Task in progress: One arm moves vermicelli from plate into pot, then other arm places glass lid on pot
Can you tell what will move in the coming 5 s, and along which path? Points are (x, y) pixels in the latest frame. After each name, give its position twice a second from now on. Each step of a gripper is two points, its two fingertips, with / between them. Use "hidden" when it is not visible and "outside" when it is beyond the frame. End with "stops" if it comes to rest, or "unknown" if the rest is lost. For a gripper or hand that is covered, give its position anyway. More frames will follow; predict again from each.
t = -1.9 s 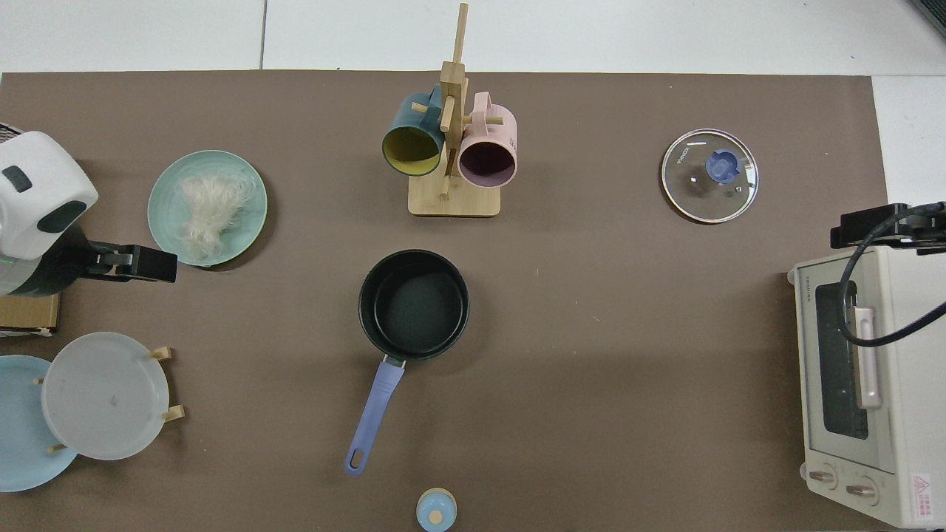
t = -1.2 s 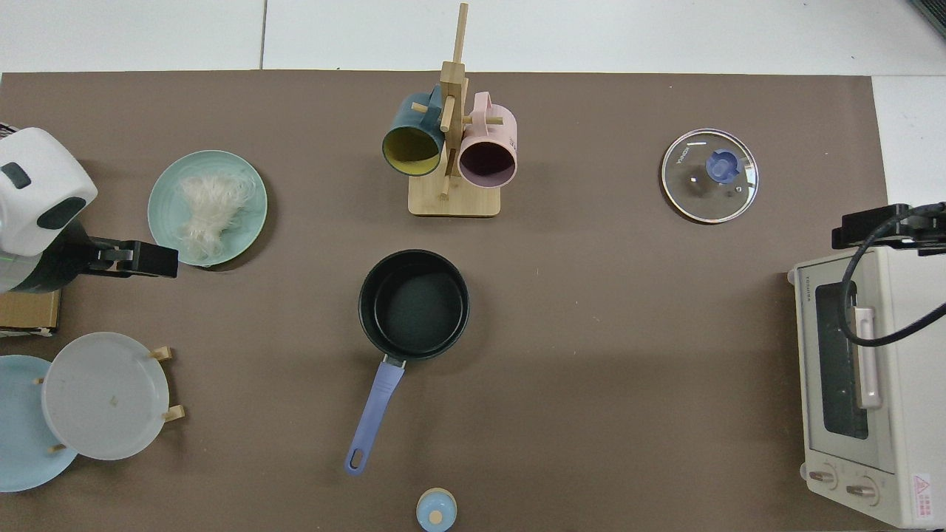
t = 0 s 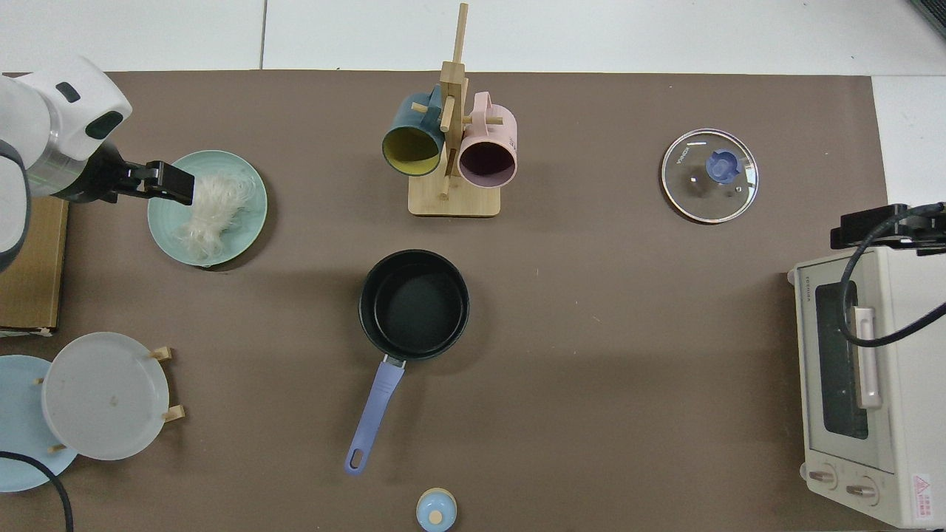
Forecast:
white vermicelli bundle: (211, 208) (211, 208) (211, 208) (210, 212) (198, 213) (174, 215) (253, 252) (348, 283) (400, 308) (410, 307) (411, 300)
glass lid with blue knob: (709, 176) (709, 176) (709, 176) (709, 176) (709, 176) (709, 176) (709, 176) (709, 176) (723, 159) (744, 171) (712, 242)
robot's left gripper: (186, 189)/(118, 187) (219, 196)/(160, 195) (236, 205)/(182, 202) (239, 208)/(189, 202) (221, 205)/(196, 201) (197, 201)/(169, 198) (274, 238)/(246, 238) (399, 264)/(373, 267) (422, 288)/(398, 292) (428, 279)/(377, 287) (325, 240)/(265, 242)
robot's right gripper: (926, 247)/(847, 240) (928, 244)/(849, 237) (857, 154)/(784, 149) (783, 123)/(724, 126) (761, 134)/(706, 138) (751, 157)/(700, 165) (751, 162)/(701, 170) (745, 165)/(710, 170) (761, 146)/(723, 151) (807, 181)/(762, 185) (827, 253)/(777, 256)

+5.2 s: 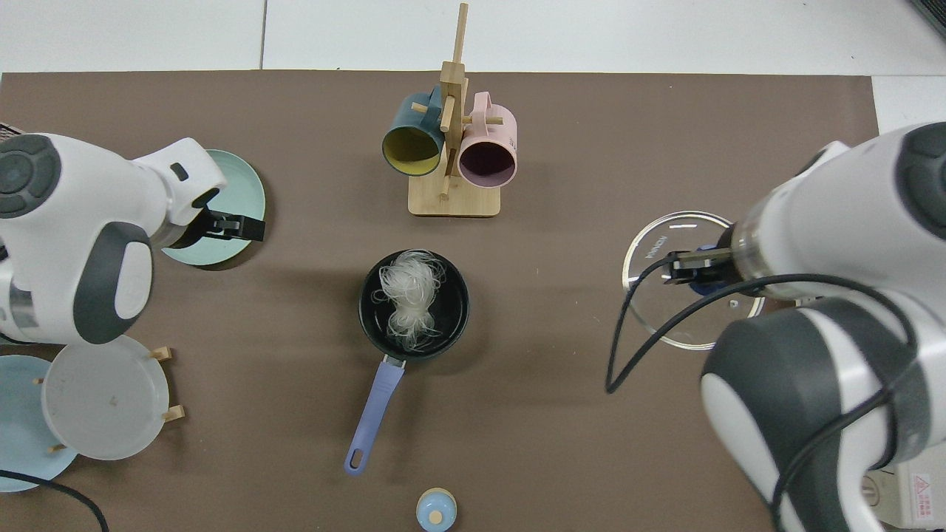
glass lid with blue knob: (693, 279) (536, 305) hidden (418, 308) (410, 313) (416, 309) stops
robot's left gripper: (260, 234)/(200, 228) (191, 219)/(124, 210) (137, 244)/(54, 239) (157, 249)/(75, 243) stops
robot's right gripper: (747, 270)/(694, 273) (569, 307)/(518, 310) (456, 300)/(411, 304) (430, 306)/(389, 312) (426, 307)/(386, 313) (435, 294)/(395, 301) (438, 285)/(398, 293) (440, 285)/(400, 293) (440, 299)/(400, 306) stops

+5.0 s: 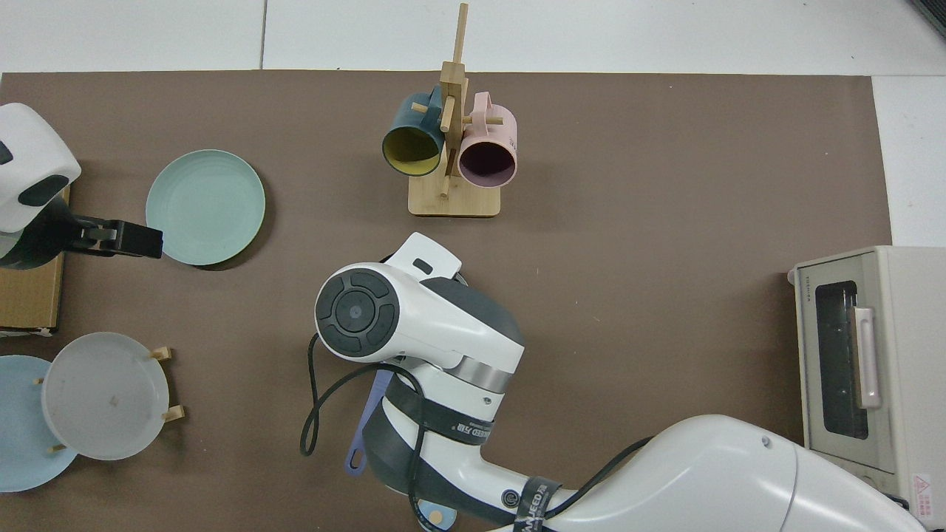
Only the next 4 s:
robot's left gripper: (154, 248)/(73, 242) (154, 249)/(73, 242) (155, 249)/(73, 242) (155, 249)/(73, 242) (155, 249)/(73, 242) (155, 249)/(73, 242) (160, 252)/(78, 245) (178, 257)/(97, 247) (165, 255)/(84, 247)
robot's right gripper: (441, 305)/(401, 312) (437, 299)/(397, 306) (437, 300)/(397, 308) (437, 300)/(397, 308) (444, 300)/(386, 310) (464, 281)/(402, 289) (604, 243)/(526, 242) (802, 234)/(716, 222) (864, 268)/(777, 256)

